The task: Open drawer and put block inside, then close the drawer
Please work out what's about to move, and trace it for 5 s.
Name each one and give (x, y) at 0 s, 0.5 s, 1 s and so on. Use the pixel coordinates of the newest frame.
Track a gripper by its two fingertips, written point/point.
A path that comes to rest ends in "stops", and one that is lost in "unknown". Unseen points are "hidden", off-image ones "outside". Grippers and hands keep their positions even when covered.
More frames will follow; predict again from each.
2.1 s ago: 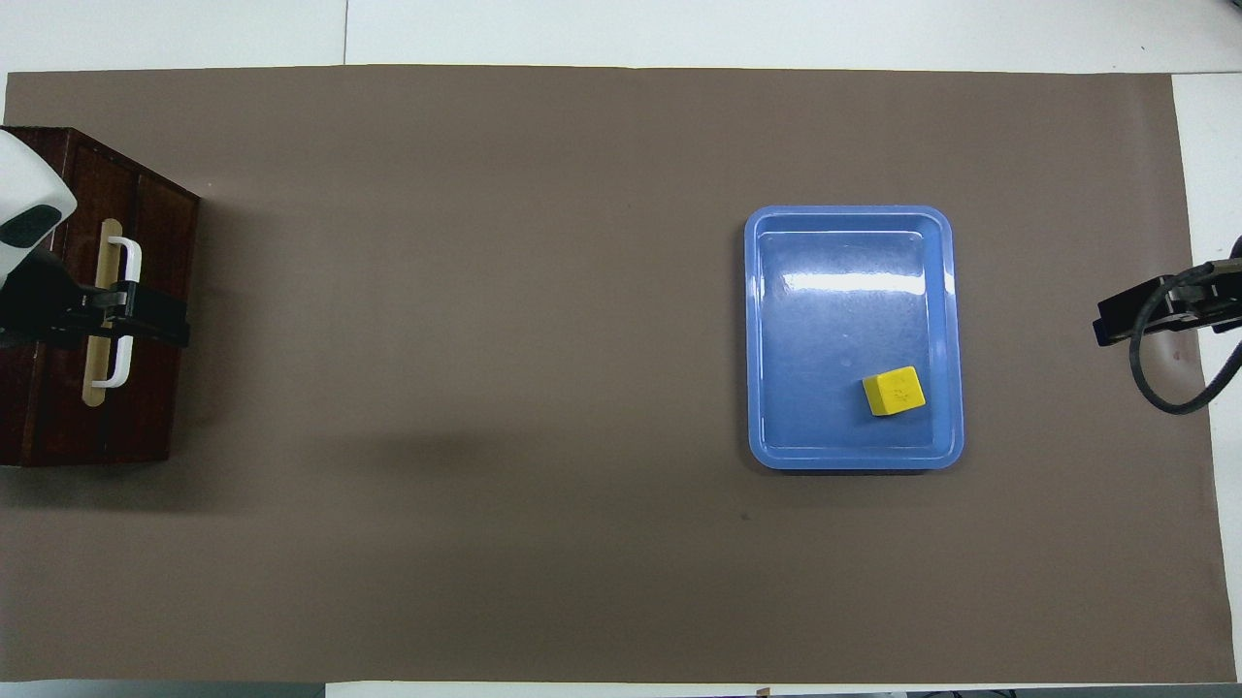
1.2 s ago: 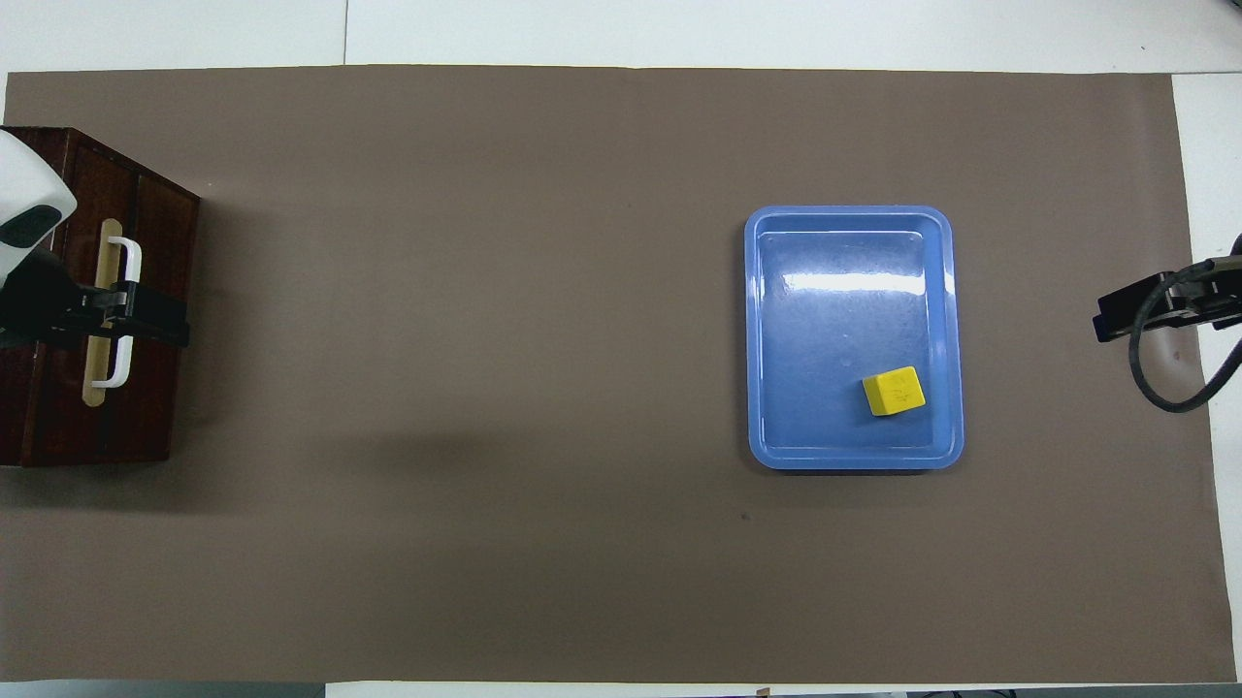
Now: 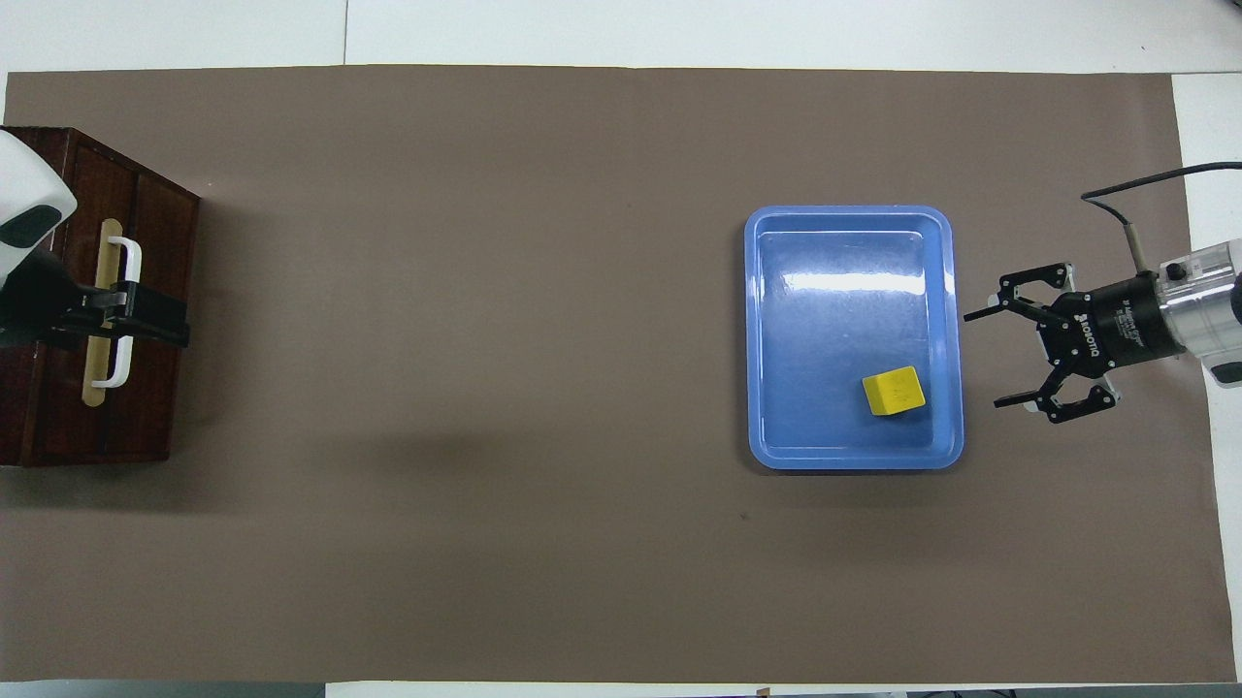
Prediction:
yellow block: (893, 392) (893, 392) (893, 392) (893, 392) (893, 392) (893, 392) (894, 382) (896, 366) (868, 304) (844, 288) (848, 284)
wooden drawer with white handle: (43, 306) (43, 306) (43, 306) (43, 306) (43, 306) (43, 306) (43, 306) (43, 306) (74, 306) (112, 306) (138, 306)
robot's left gripper: (177, 334)/(74, 337) (181, 322)/(78, 325) (177, 307)/(66, 294) (207, 287)/(109, 261) (186, 292)/(90, 273) (193, 302)/(101, 285) (208, 305)/(118, 288) (224, 304)/(136, 285) (259, 305)/(174, 285) (296, 312)/(214, 289) (316, 318)/(236, 293)
robot's right gripper: (993, 399)/(965, 321) (940, 407)/(915, 338) (930, 400)/(905, 333) (926, 407)/(899, 341) (922, 414)/(894, 349) (921, 416)/(893, 351) (908, 403)/(891, 363) (905, 362)/(890, 323) (874, 308)/(859, 263) (855, 307)/(841, 262) (863, 305)/(849, 259)

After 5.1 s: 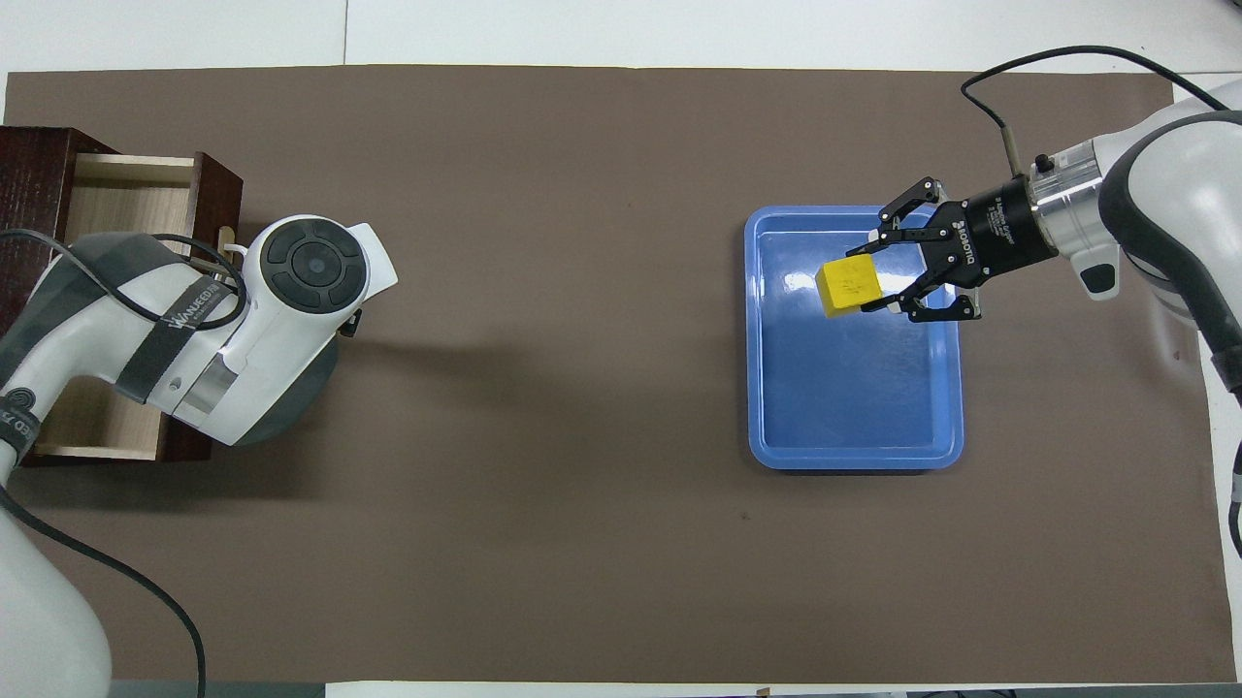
yellow block: (850, 283) (850, 283) (850, 283) (824, 282) (723, 286) (620, 274) (580, 244) (552, 242) (536, 249) stops
robot's left gripper: (318, 318)/(238, 294) (320, 304)/(234, 280) (350, 275)/(256, 274) (419, 248)/(350, 303) (433, 218)/(410, 303) (459, 220)/(454, 308) (486, 228)/(483, 316) (496, 228)/(493, 317) (501, 210)/(498, 300) (513, 214)/(510, 299) (514, 229)/(514, 281)
robot's right gripper: (863, 305)/(849, 259) (863, 305)/(850, 259) (864, 304)/(851, 259) (846, 306)/(832, 260) (724, 307)/(711, 258) (613, 304)/(607, 253) (593, 261)/(594, 207) (563, 269)/(564, 215) (542, 279)/(542, 224) stops

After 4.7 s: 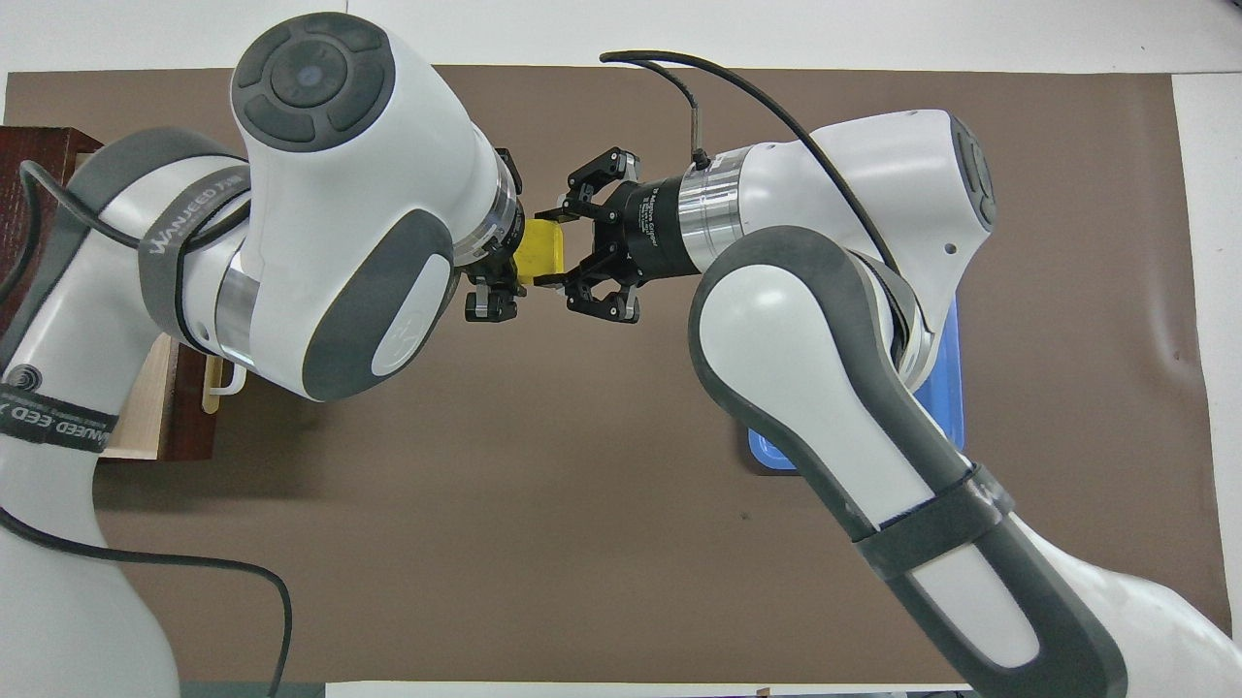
yellow block: (534, 250) (535, 250) (534, 247) (491, 243) (344, 230) (183, 249) (124, 280) (132, 308) (146, 311) stops
robot's left gripper: (515, 225)/(512, 290) (515, 228)/(514, 280) (511, 224)/(514, 276) (486, 224)/(485, 276) (325, 205)/(317, 254) (140, 224)/(122, 272) (127, 253)/(109, 299) (132, 291)/(119, 336) (147, 289)/(140, 334) (152, 293)/(146, 338) (134, 263)/(126, 341)
robot's right gripper: (541, 278)/(542, 224) (542, 277)/(542, 222) (545, 293)/(551, 198) (663, 230)/(675, 137) (871, 236)/(847, 141) (1014, 276)/(944, 208) (1167, 308)/(1061, 292) (1209, 357)/(1101, 368) (1223, 318)/(1112, 327) stops

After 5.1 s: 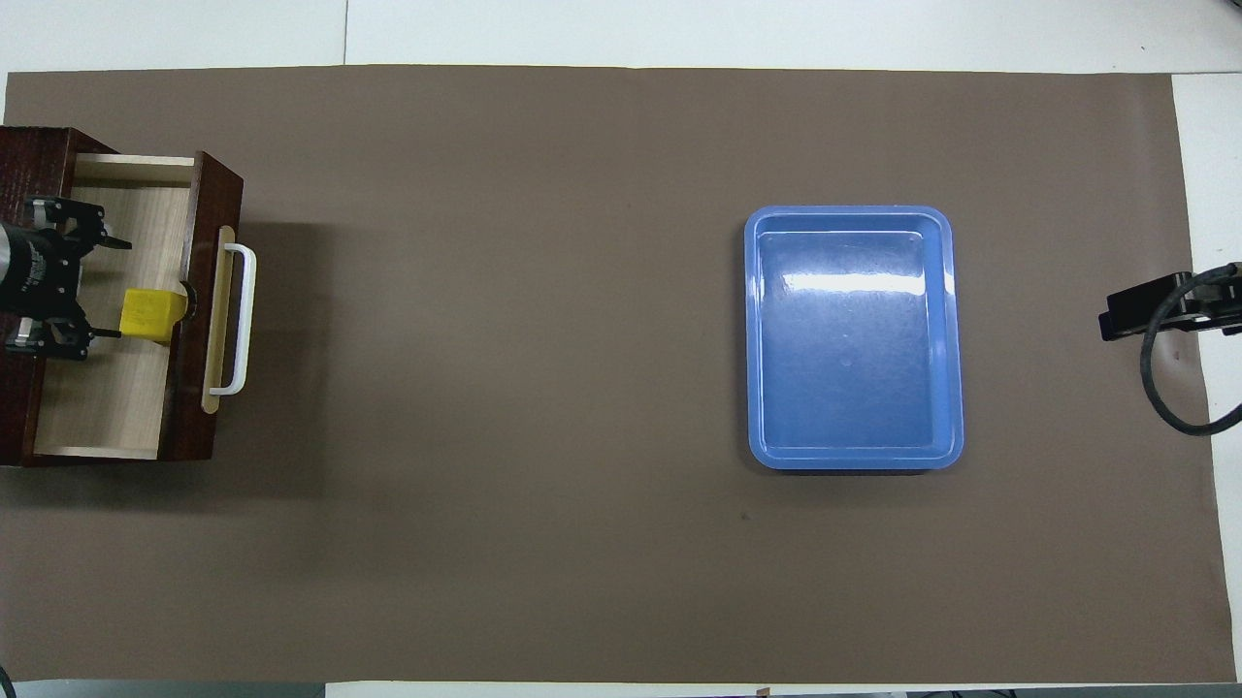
wooden drawer with white handle: (142, 306) (142, 306) (142, 306) (141, 306) (119, 306) (58, 306) (43, 306) stops
robot's left gripper: (120, 251)/(112, 332) (186, 214)/(166, 301) (248, 253)/(216, 330) (241, 272)/(204, 345) (201, 273)/(168, 347) (110, 264)/(79, 340) (97, 264)/(66, 340) (173, 224)/(136, 302) (201, 252)/(113, 296) (149, 328)/(40, 339) (191, 318)/(87, 338)

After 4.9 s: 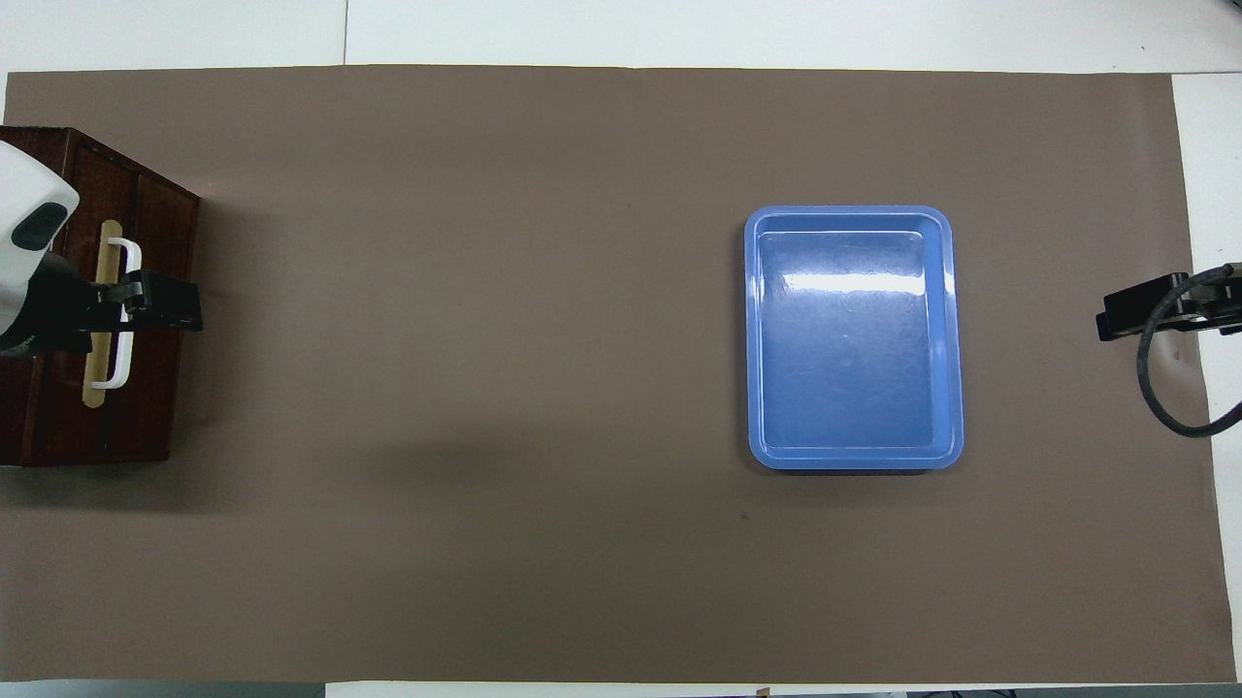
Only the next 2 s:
robot's left gripper: (188, 317)/(84, 339) (202, 325)/(97, 334) (186, 308)/(80, 314) (194, 329)/(90, 334) (211, 331)/(110, 337)

